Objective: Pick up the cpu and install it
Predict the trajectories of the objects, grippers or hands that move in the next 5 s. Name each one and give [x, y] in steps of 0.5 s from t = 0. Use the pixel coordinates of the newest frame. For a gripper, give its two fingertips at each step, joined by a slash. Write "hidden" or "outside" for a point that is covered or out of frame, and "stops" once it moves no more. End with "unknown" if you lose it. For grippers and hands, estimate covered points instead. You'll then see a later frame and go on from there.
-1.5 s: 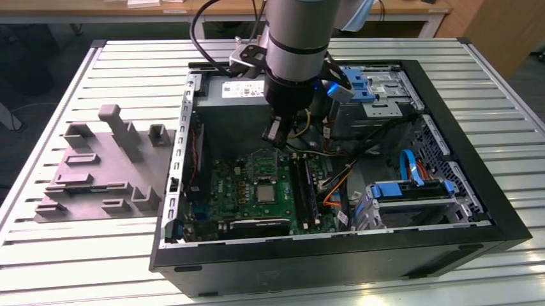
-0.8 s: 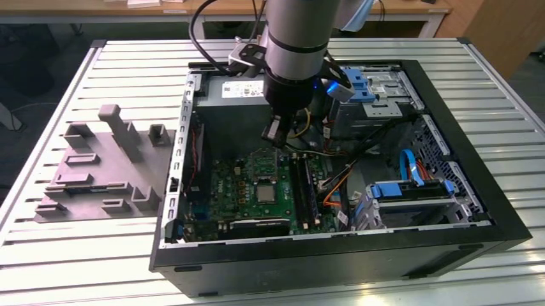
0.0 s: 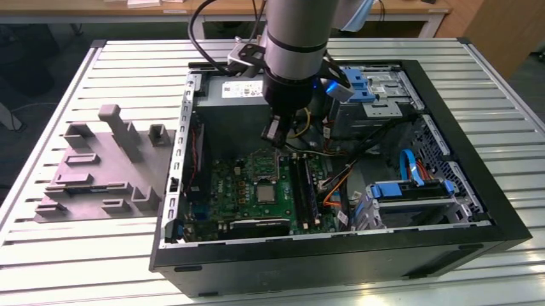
metal CPU socket load plate: [264, 163] [264, 164] [264, 165] [264, 165] [264, 166] [264, 167] [264, 168] [264, 169] [264, 170] [264, 172] [265, 187]
gripper: [279, 148]/[279, 148] [279, 149]/[279, 150] [280, 150]/[279, 151] [280, 152]/[280, 152] [280, 155]/[280, 155] [280, 156]/[280, 156] [280, 157]/[280, 158] [280, 159]/[280, 159] [280, 161]/[280, 161] stops

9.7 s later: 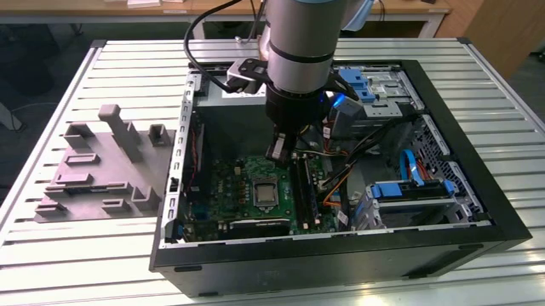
gripper: [284, 168]/[284, 168] [284, 169]/[284, 170] [285, 172]/[285, 172] [287, 171]/[287, 171] [292, 170]/[292, 170] [294, 168]/[294, 168] [294, 165]/[294, 165] [294, 163]/[293, 163] [293, 161]/[293, 161] stops

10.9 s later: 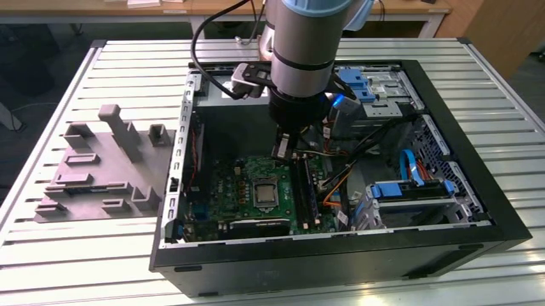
gripper: [286, 164]/[285, 164] [285, 165]/[285, 165] [284, 166]/[284, 166] [284, 167]/[284, 167] [285, 170]/[285, 170] [285, 173]/[285, 173] [285, 173]/[285, 174] [285, 174]/[285, 175] [284, 176]/[284, 176] [284, 179]/[284, 179] [284, 181]/[284, 181]

